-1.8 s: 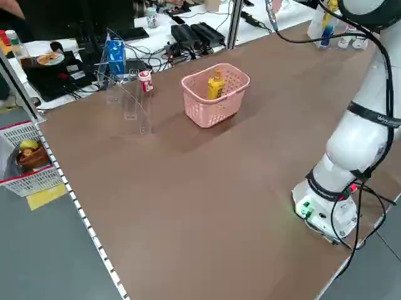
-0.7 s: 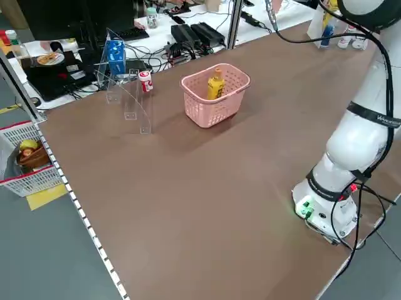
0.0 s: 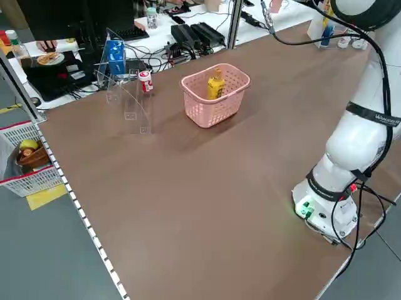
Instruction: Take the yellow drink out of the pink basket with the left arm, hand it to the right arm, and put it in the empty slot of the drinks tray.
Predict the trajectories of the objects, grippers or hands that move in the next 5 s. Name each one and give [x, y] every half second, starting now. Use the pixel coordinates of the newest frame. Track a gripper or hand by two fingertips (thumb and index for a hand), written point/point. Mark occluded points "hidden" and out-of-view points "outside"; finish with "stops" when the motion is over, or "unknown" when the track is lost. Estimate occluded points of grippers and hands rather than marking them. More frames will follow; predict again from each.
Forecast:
black robot gripper: outside outside outside outside [198, 24]/[216, 22] [200, 37]/[216, 35] [203, 50]/[217, 47] [205, 60]/[218, 55] [208, 69]/[220, 63] [211, 74]/[221, 67] [212, 75]/[222, 68]

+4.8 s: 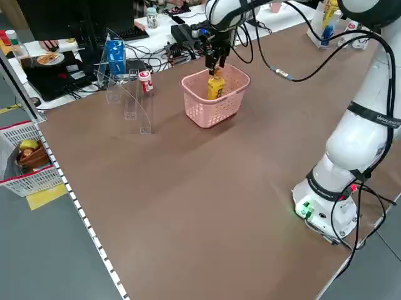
yellow drink bottle: [215, 92] [215, 92] [215, 92] [215, 92] [215, 92] [215, 92] [215, 91] [216, 90] [216, 85] [217, 80] [219, 69]
black robot gripper: [212, 75]/[222, 67] [213, 75]/[222, 68] [214, 75]/[221, 69] [214, 76]/[221, 69] [214, 76]/[221, 70] [215, 75]/[221, 70] [215, 75]/[221, 70] [216, 74]/[221, 68] [216, 68]/[221, 62] [217, 62]/[222, 57] [218, 50]/[224, 45]
human hand on the right: [136, 26]/[144, 30] [136, 26]/[144, 30] [136, 26]/[144, 30] [136, 26]/[143, 29] [133, 27]/[138, 29] [133, 27]/[138, 29] [133, 27]/[137, 29] [131, 28]/[135, 30] [126, 30]/[130, 32] [120, 32]/[124, 35] [118, 32]/[122, 36]

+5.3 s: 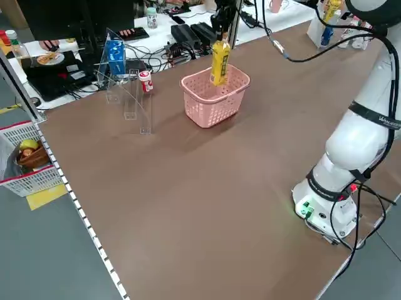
yellow drink bottle: [220, 61] [227, 49] [237, 39] [250, 34] [265, 32] [272, 37] [279, 42] [281, 47] [282, 52] [283, 57] [286, 61]
black robot gripper: [219, 41]/[225, 35] [227, 27]/[233, 21] [236, 16]/[243, 11] [251, 12]/[257, 7] [266, 12]/[273, 7] [274, 18]/[280, 14] [282, 24]/[287, 21] [285, 30]/[290, 26] [287, 36]/[292, 32] [289, 42]/[294, 38] [293, 47]/[298, 42]

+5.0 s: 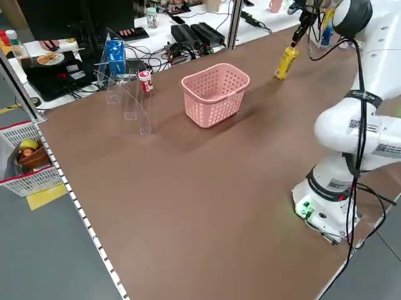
black robot gripper: [293, 47]/[298, 42] outside outside outside outside outside outside outside [295, 34]/[306, 34] [293, 38]/[303, 37] [291, 42]/[300, 40]

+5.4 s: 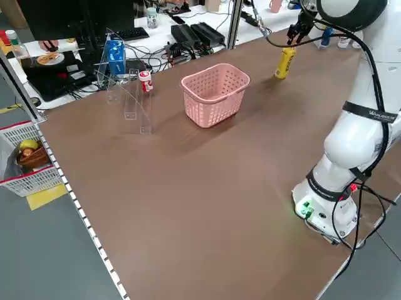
black robot gripper: [289, 44]/[298, 43] [290, 44]/[297, 43] [291, 43]/[297, 41] [292, 39]/[298, 38] [293, 37]/[299, 36] outside outside outside outside outside outside

